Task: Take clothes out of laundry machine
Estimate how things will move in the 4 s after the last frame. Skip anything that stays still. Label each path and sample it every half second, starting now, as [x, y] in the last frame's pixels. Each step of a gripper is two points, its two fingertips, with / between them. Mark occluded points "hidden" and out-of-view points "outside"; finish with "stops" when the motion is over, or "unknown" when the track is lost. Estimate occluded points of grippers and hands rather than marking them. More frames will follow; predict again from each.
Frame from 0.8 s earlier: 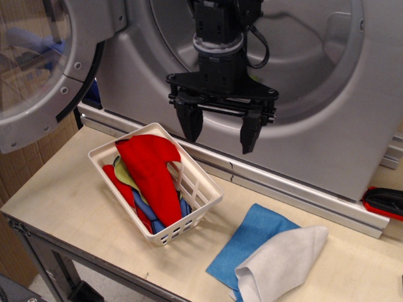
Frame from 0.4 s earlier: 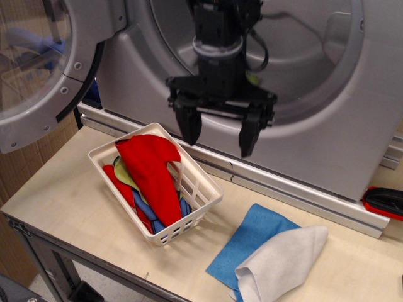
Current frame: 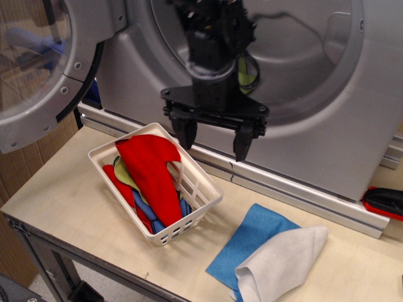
small green cloth: [237, 77] [237, 77] [237, 77] [237, 77] [244, 79] [234, 96] [203, 127] [161, 174] [159, 195]
black robot gripper: [187, 149]/[239, 161] [181, 122]/[229, 131] [188, 94]/[234, 101] [208, 80]/[251, 87] [229, 77]/[264, 84] [226, 92]/[240, 94] [195, 120]/[205, 121] [152, 166]/[163, 165] [150, 189]/[162, 187]

